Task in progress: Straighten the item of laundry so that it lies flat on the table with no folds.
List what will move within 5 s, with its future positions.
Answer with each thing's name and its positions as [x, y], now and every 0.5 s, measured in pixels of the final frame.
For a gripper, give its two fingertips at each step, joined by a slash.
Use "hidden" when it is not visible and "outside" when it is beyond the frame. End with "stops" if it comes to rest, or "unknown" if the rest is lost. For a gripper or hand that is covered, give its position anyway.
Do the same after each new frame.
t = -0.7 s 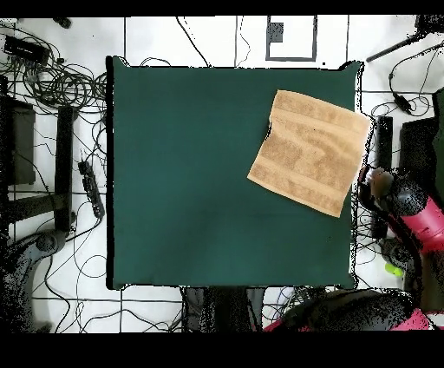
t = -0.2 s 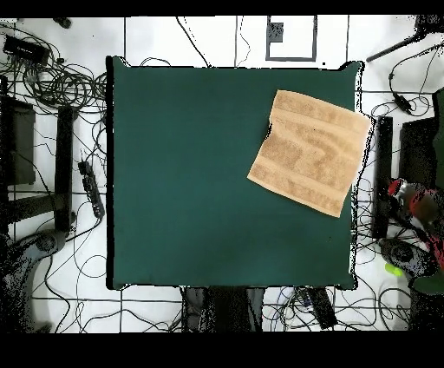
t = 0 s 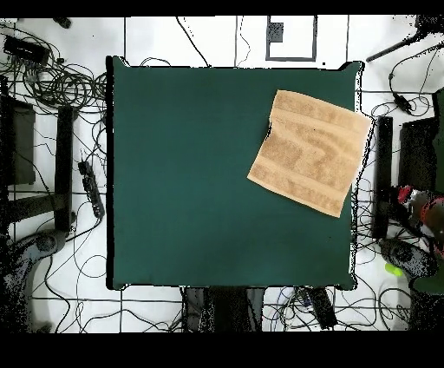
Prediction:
tan towel: [309, 151] [309, 151] [309, 151] [309, 151] [309, 151] [309, 151] [310, 149] [313, 134] [316, 123] stops
gripper: [399, 188]/[411, 193] [391, 173]/[404, 178] [361, 152]/[375, 155] [344, 142]/[359, 144] [322, 135]/[336, 139] [325, 136]/[338, 141] [317, 140]/[329, 145] [322, 123]/[334, 128] [327, 107]/[338, 113] [326, 109]/[337, 116] [326, 114]/[337, 121]

